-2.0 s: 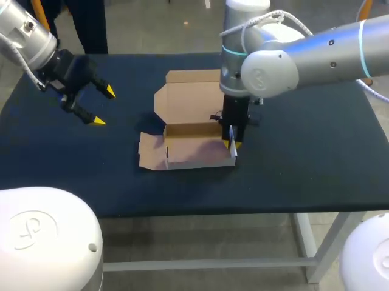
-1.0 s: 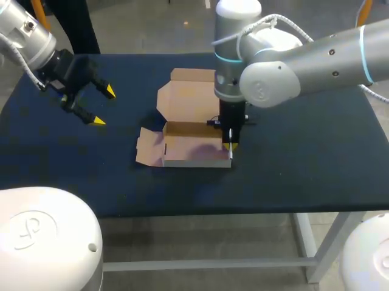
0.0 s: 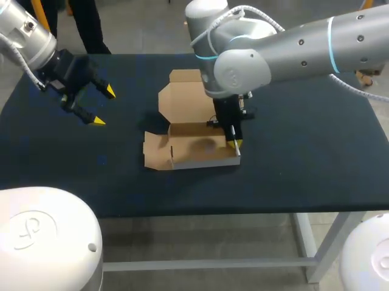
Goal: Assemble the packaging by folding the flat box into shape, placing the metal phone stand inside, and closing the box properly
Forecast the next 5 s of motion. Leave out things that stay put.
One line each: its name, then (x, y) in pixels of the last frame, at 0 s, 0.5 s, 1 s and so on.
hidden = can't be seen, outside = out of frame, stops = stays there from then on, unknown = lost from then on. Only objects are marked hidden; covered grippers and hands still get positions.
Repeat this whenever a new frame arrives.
robot's left gripper: (104, 108) (104, 108) (104, 108) (104, 108) (104, 108) (111, 106) (109, 115) (111, 117) (120, 133) (130, 145) (136, 150)

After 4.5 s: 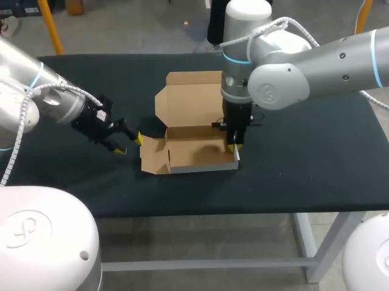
robot's left gripper: (130, 145) (136, 150) (141, 151) (147, 144) (153, 137) (156, 136) (133, 132) (120, 146) (124, 151) (133, 154) (140, 151)

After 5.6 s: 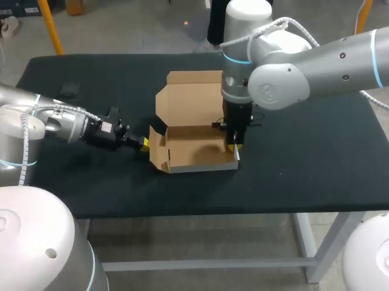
robot's left gripper: (148, 146) (155, 144) (156, 146) (155, 147) (155, 146) (159, 144) (163, 144) (166, 144) (168, 147) stops

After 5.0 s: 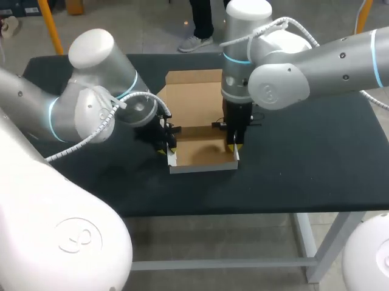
cardboard box: (197, 122) (197, 121) (197, 121) (196, 121) (196, 120) (195, 120) (194, 120) (193, 119) (189, 120) (186, 121) (186, 122)
robot's left gripper: (168, 149) (166, 148) (166, 148) (166, 147) (165, 147) (164, 147) (162, 146) (159, 145) (153, 146) stops
robot's right gripper: (236, 147) (236, 147) (236, 147) (235, 146) (236, 144) (247, 141) (251, 142) (255, 145) (274, 151) (279, 158) (278, 158)

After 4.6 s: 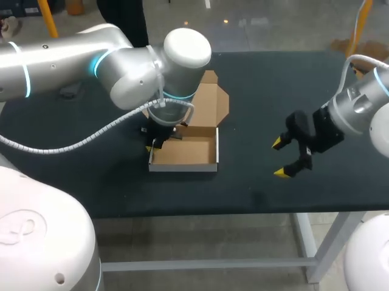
robot's left gripper: (151, 147) (154, 147) (156, 148) (160, 145) (153, 141) (131, 138) (111, 139) (98, 142) (93, 138) (88, 136) (88, 135)
robot's right gripper: (279, 158) (277, 158) (277, 158) (277, 158) (277, 158) (282, 148) (289, 146) (298, 146) (312, 147) (320, 150) (324, 152)

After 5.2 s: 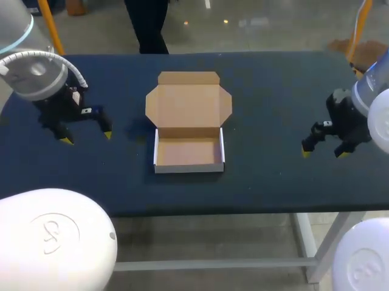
robot's left gripper: (88, 135) (88, 135) (87, 134) (83, 129) (79, 121) (75, 115) (76, 115) (74, 112) (65, 114) (61, 115) (60, 114)

